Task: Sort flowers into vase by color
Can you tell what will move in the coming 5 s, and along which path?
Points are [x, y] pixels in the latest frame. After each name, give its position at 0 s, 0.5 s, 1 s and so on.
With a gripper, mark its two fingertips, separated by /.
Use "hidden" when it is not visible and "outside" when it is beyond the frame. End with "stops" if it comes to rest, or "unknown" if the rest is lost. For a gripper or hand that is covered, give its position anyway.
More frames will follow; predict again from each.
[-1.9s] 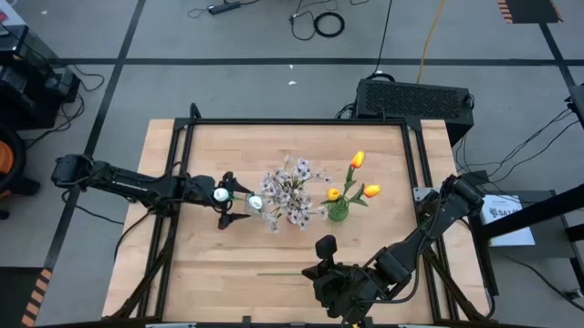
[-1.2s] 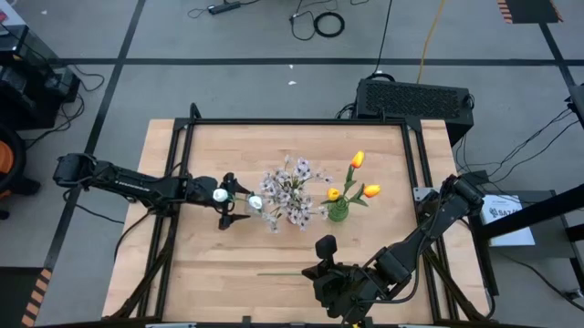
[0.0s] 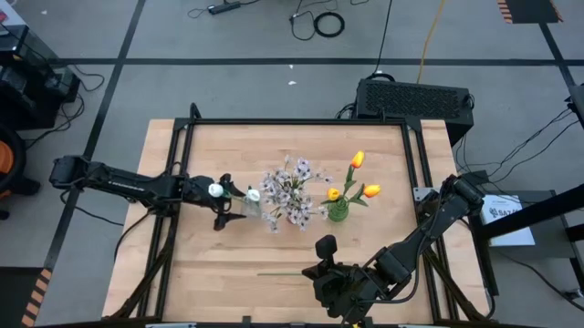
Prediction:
clear glass vase: [252, 208] [248, 209] [246, 211] stops
white tulip: [225, 193] [221, 194] [218, 195] [217, 194] [216, 194] [215, 195] [214, 196] [213, 196] [211, 199] stops
white tulip: [253, 198] [248, 201] [247, 204] [250, 205] stops
robot's left gripper: [247, 198]/[245, 217] [245, 203]/[242, 222] [241, 204]/[238, 223] [240, 205]/[236, 224] [240, 202]/[237, 224] [238, 201]/[235, 224] [233, 197]/[232, 219] [227, 201]/[226, 216] [211, 225]/[209, 232] [221, 240]/[221, 245] [230, 225]/[232, 228]
robot's right gripper: [302, 271]/[302, 271] [302, 271]/[302, 271] [303, 270]/[303, 270] [303, 270]/[303, 270] [303, 272]/[303, 272] [304, 272]/[304, 272] [304, 273]/[304, 273] [306, 273]/[306, 273] [311, 276]/[311, 276] [318, 278]/[318, 278] [318, 278]/[318, 278]

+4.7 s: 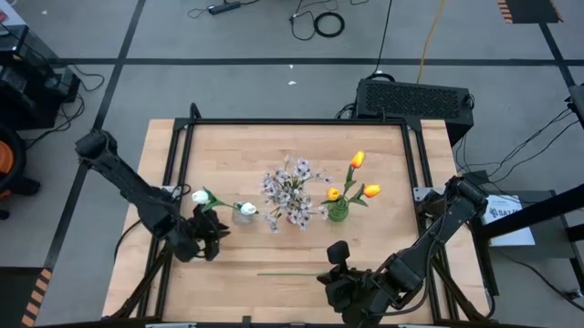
white tulip with bluish tint: [324, 274] [324, 274] [324, 274] [324, 274] [324, 274] [324, 274] [324, 274] [324, 274] [324, 274] [337, 279] [359, 288]
robot's left gripper: [228, 229]/[229, 234] [231, 224]/[233, 227] [233, 222]/[235, 225] [236, 224]/[237, 227] [228, 258]/[229, 261] [237, 279]/[236, 283] [249, 277]/[248, 281] [250, 276]/[250, 280] [251, 276]/[250, 280] [254, 279]/[254, 283] [269, 282]/[268, 303]
robot's right gripper: [318, 278]/[318, 278] [318, 278]/[318, 278] [318, 278]/[318, 278] [318, 278]/[318, 278] [327, 285]/[327, 285] [333, 307]/[333, 301] [306, 289]/[306, 278] [312, 276]/[312, 266] [317, 274]/[317, 273] [326, 285]/[326, 285] [359, 281]/[359, 281]

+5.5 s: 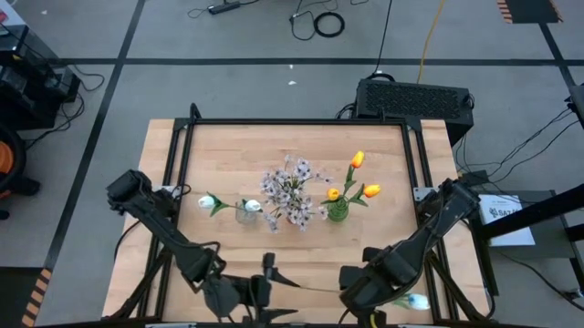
white tulip with bluish tint: [381, 297] [377, 297] [371, 298] [361, 301] [352, 303] [345, 308] [340, 313] [334, 319] [341, 317] [355, 310] [360, 293]
robot's left gripper: [299, 287]/[296, 310] [321, 287]/[321, 311] [328, 277]/[330, 298] [328, 286]/[328, 288] [309, 286]/[309, 286] [288, 305]/[288, 306] outside [290, 313]/[290, 314] [310, 302]/[310, 303] [315, 287]/[315, 288] [318, 281]/[318, 287]
robot's right gripper: [368, 296]/[368, 296] [361, 299]/[361, 298] [356, 297]/[356, 296] [355, 295]/[355, 294] [355, 298]/[355, 286] [383, 278]/[379, 258] [375, 286]/[376, 272] [335, 295]/[337, 278] [325, 298]/[321, 277] [325, 308]/[322, 295] [321, 291]/[321, 290]

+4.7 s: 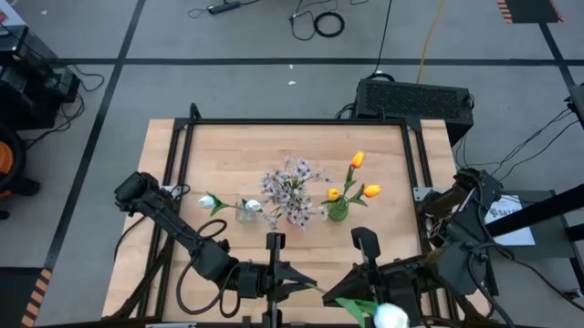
white tulip with bluish tint: [360, 307] [355, 284] [334, 264] [319, 270] [316, 270] [315, 272] [313, 277] [276, 288] [217, 200] [210, 147] [232, 143]
robot's left gripper: [316, 285]/[316, 285] [301, 255]/[306, 274] [300, 258]/[305, 284] [323, 259]/[325, 283] [325, 275]/[324, 292] [326, 276]/[325, 283] [323, 280]/[323, 281] [291, 285]/[291, 287] [234, 217]/[234, 218] [219, 156]/[219, 156] [238, 159]/[238, 160]
robot's right gripper: [323, 303]/[323, 300] [327, 281]/[326, 280] [326, 266]/[326, 265] [316, 277]/[316, 276] [312, 274]/[312, 273] [312, 274]/[312, 273] [316, 282]/[316, 271] [348, 294]/[347, 274] [351, 301]/[353, 283] stops

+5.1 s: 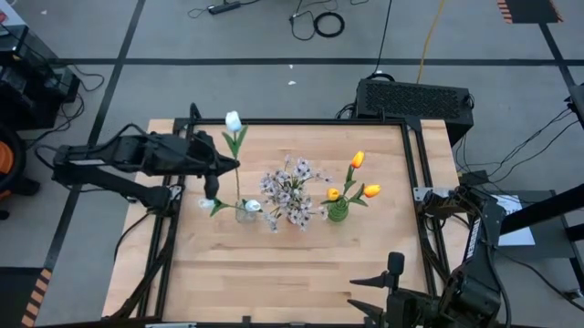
white tulip with bluish tint: [235, 146] [238, 156] [241, 162] [242, 166] [243, 169] [245, 174] [240, 176] [241, 179] [244, 181] stops
robot's left gripper: [239, 162]/[239, 163] [242, 172]/[243, 172] [245, 176]/[245, 177] [245, 178]/[245, 179] [245, 180]/[245, 180] [246, 187]/[247, 188] [242, 187]/[243, 189] [243, 188]/[244, 190] [244, 193]/[245, 195] [242, 184]/[245, 194] [226, 163]/[228, 174]

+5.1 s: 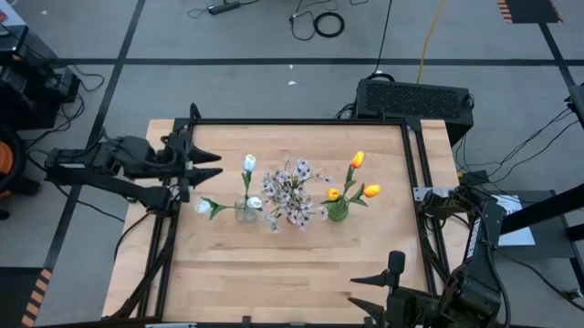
robot's left gripper: [223, 159]/[225, 171] [227, 156]/[228, 168] [230, 161]/[230, 162] [234, 171]/[237, 181] [239, 166]/[242, 176] [244, 169]/[246, 180] [245, 170]/[246, 174] [236, 167]/[236, 167] [235, 175]/[235, 177] [226, 165]/[227, 174] [217, 157]/[219, 169]
robot's right gripper: [348, 298]/[350, 281] [364, 268]/[366, 258] [381, 249]/[381, 248] [375, 255]/[375, 255] stops

